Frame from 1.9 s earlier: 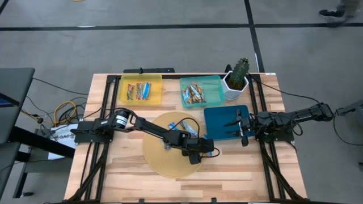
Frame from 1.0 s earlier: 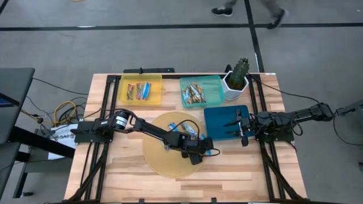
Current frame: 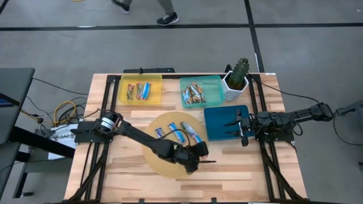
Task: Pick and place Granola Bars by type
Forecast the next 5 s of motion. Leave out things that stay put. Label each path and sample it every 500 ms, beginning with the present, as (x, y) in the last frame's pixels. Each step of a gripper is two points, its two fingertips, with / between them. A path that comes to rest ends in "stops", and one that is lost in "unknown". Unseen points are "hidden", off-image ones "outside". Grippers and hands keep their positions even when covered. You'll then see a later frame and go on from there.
brown and blue granola bar: (201, 147) hidden (180, 117) hidden hidden hidden hidden hidden hidden hidden hidden
left gripper: (200, 150)/(202, 146) (192, 140)/(194, 136) (182, 123)/(184, 119) (175, 110)/(176, 106) (170, 104)/(170, 100) (165, 98)/(164, 94) (161, 94)/(159, 90) (158, 94)/(155, 90) (155, 94)/(152, 91) stops

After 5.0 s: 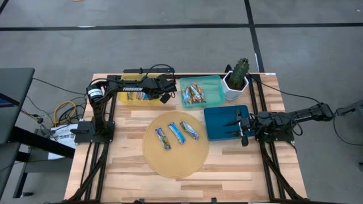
left gripper: (157, 95)/(150, 90) (162, 108)/(159, 101) (168, 122)/(167, 113) (164, 131)/(164, 122) (152, 137)/(153, 130) (142, 142)/(145, 136) (143, 139)/(145, 133) (141, 137)/(143, 131) (139, 137)/(140, 130) (140, 133)/(141, 127) (141, 129)/(142, 122)

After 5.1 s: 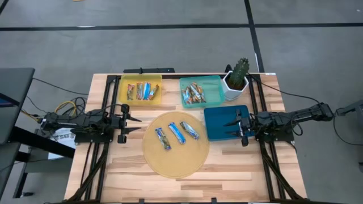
right gripper: (225, 133)/(223, 126) (225, 133)/(223, 126) (225, 133)/(223, 126) (217, 129)/(217, 122) (210, 126)/(210, 119) (195, 130)/(196, 123) (184, 130)/(188, 124) (186, 133)/(191, 127) (187, 135)/(193, 129) stops

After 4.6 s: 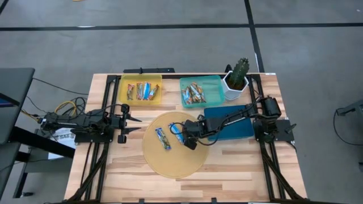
right gripper: (188, 134)/(193, 130) (189, 133)/(192, 131) (188, 133)/(191, 130) (186, 128)/(188, 125) (191, 122)/(193, 119) (202, 119)/(204, 116) (213, 116)/(215, 113) (221, 116)/(224, 114) (229, 118)/(232, 115) (230, 124)/(233, 122) (230, 128)/(234, 126)

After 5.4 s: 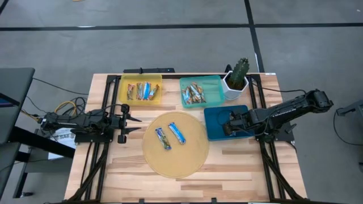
right gripper: (230, 129)/(235, 126) (223, 126)/(228, 123) (212, 122)/(216, 119) (200, 121)/(203, 117) (185, 126)/(188, 121) (177, 129)/(181, 124) (175, 132)/(180, 128) (174, 135)/(180, 131) stops

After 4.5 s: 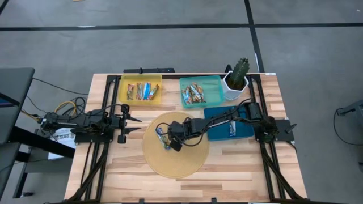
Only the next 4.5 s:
bright blue granola bar: hidden hidden (181, 121) (189, 115) (195, 111) hidden hidden hidden hidden hidden
right gripper: (175, 135)/(179, 133) (175, 134)/(178, 132) (180, 124)/(183, 121) (188, 118)/(191, 115) (197, 115)/(200, 113) (206, 118)/(210, 116) (216, 121)/(219, 118) (220, 125)/(223, 123) (221, 128)/(225, 125) (221, 128)/(226, 126)

